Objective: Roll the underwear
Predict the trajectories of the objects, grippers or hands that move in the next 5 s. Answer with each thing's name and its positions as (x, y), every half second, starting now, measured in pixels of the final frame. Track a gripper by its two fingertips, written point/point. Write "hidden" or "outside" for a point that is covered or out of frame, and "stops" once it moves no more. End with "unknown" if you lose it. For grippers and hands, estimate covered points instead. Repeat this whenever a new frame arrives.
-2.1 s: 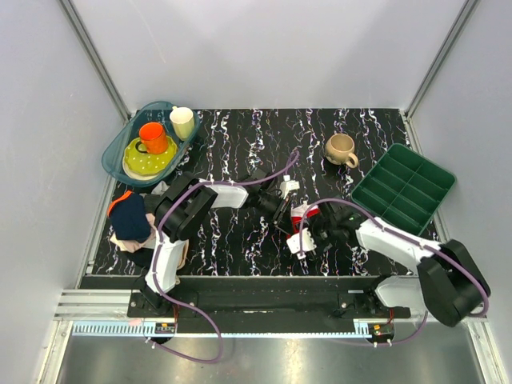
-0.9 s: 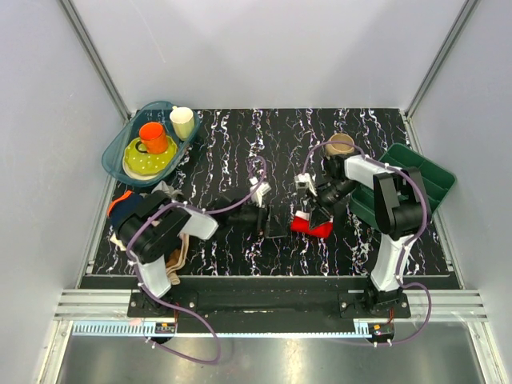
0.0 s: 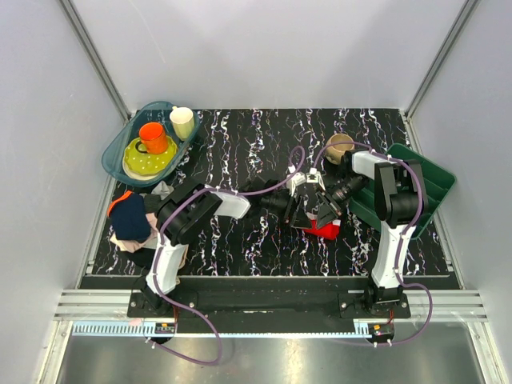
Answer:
red underwear with white waistband: (321, 227) (322, 227) (325, 234) (328, 238) (330, 240) hidden (333, 244) stops
left gripper: (306, 229)/(311, 223) (305, 228)/(310, 224) (289, 240)/(304, 233) (296, 253)/(309, 246) (321, 251)/(327, 239) (326, 250)/(331, 238) (325, 250)/(331, 241) (315, 250)/(328, 245) (308, 253)/(324, 249) stops
right gripper: (319, 227)/(318, 220) (319, 228)/(318, 221) (325, 236)/(323, 227) (327, 240)/(325, 231) (328, 239)/(326, 231) (330, 238)/(326, 230) (332, 235)/(329, 228) stops

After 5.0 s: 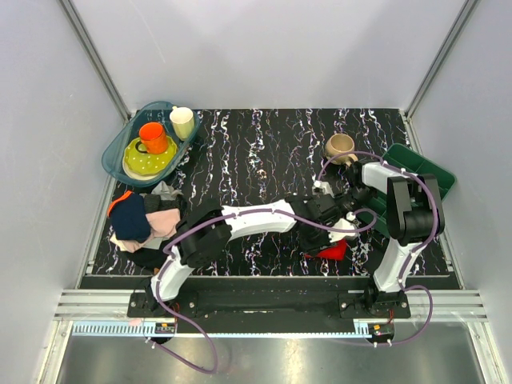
red underwear with white waistband: (330, 246) (330, 246) (330, 245) (330, 240) (330, 239) (330, 239) (328, 239) (326, 238) (323, 237) stops
left gripper: (306, 255)/(321, 250) (308, 257)/(322, 250) (308, 257)/(322, 249) (306, 253)/(318, 244) (306, 251)/(317, 243) (306, 251)/(316, 243) (306, 248)/(314, 242) (306, 247)/(313, 242) (303, 245)/(312, 241) (294, 241)/(307, 236) (275, 232)/(291, 224)
right gripper: (333, 234)/(329, 228) (333, 233)/(329, 226) (334, 230)/(330, 225) (343, 215)/(335, 208) (354, 203)/(343, 190) (367, 228)/(351, 216) (348, 246)/(346, 233) (337, 247)/(338, 234) (326, 244)/(328, 233) (320, 238)/(321, 228) (327, 241)/(329, 230)

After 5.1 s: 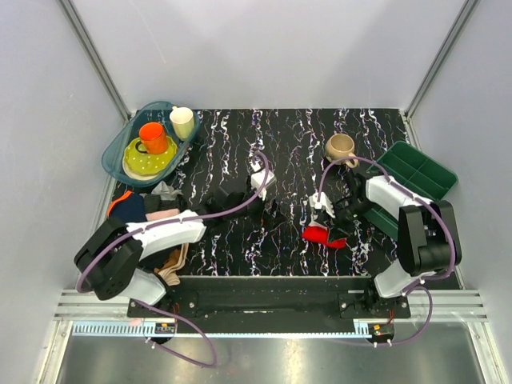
red underwear with white waistband: (323, 236) (331, 242) (331, 244) (318, 246) (295, 238) (278, 232) (276, 234) (279, 233) (281, 232) (281, 229) (283, 219)
left gripper: (269, 230)/(286, 220) (287, 242)/(305, 236) (290, 246)/(306, 239) (264, 243)/(283, 231) (268, 244)/(276, 232) (269, 244)/(269, 231) (264, 243)/(264, 230) (269, 243)/(269, 231) (271, 243)/(273, 232) (266, 238)/(273, 232) (267, 227)/(274, 225)
right gripper: (330, 242)/(331, 231) (335, 248)/(334, 239) (335, 251)/(332, 242) (327, 250)/(322, 242) (303, 243)/(299, 235) (285, 238)/(281, 230) (283, 240)/(279, 230) (286, 240)/(282, 230) (290, 238)/(287, 228) (294, 233)/(293, 223) (301, 220)/(298, 212)

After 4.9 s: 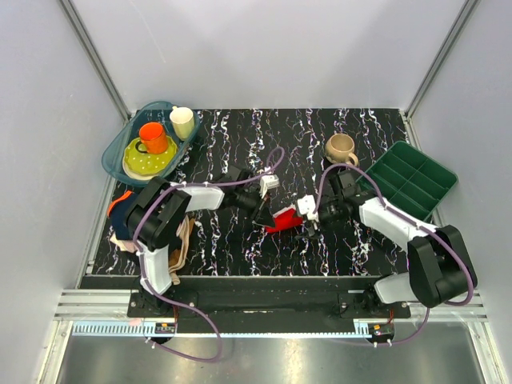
red underwear with white waistband: (283, 219) (283, 219) (283, 219) (283, 219) (283, 221) (283, 217) (284, 210) (317, 199) (366, 195) (372, 194) (372, 196)
left gripper: (267, 227)/(274, 225) (267, 225)/(274, 223) (267, 225)/(274, 222) (267, 225)/(274, 222) (267, 225)/(274, 222) (257, 222)/(266, 218) (238, 217)/(252, 210) (231, 226)/(249, 217) (236, 237)/(255, 226) (237, 241)/(257, 231) (238, 242)/(258, 232)
right gripper: (301, 221)/(299, 212) (305, 210)/(289, 210) (298, 210)/(284, 212) (292, 211)/(282, 214) (289, 217)/(284, 217) (290, 216)/(286, 215) (291, 210)/(287, 208) (324, 199)/(320, 197) (371, 195)/(369, 192) (379, 194)/(377, 191) (378, 199)/(376, 196)

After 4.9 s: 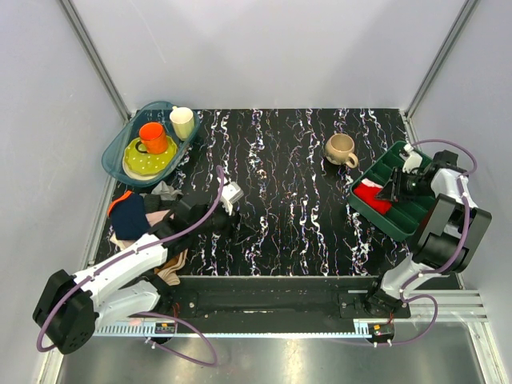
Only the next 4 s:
left gripper: (238, 242)/(258, 232) (238, 242)/(258, 232) (238, 242)/(258, 232) (238, 242)/(258, 232) (238, 242)/(258, 232) (238, 242)/(258, 232) (238, 242)/(258, 232) (226, 244)/(246, 228) (187, 247)/(206, 219)
right gripper: (378, 199)/(376, 196) (376, 201)/(373, 198) (375, 204)/(372, 200) (374, 207)/(369, 201) (375, 209)/(367, 199) (378, 208)/(370, 201) (376, 211)/(369, 205) (383, 194)/(374, 184) (381, 179)/(373, 155)

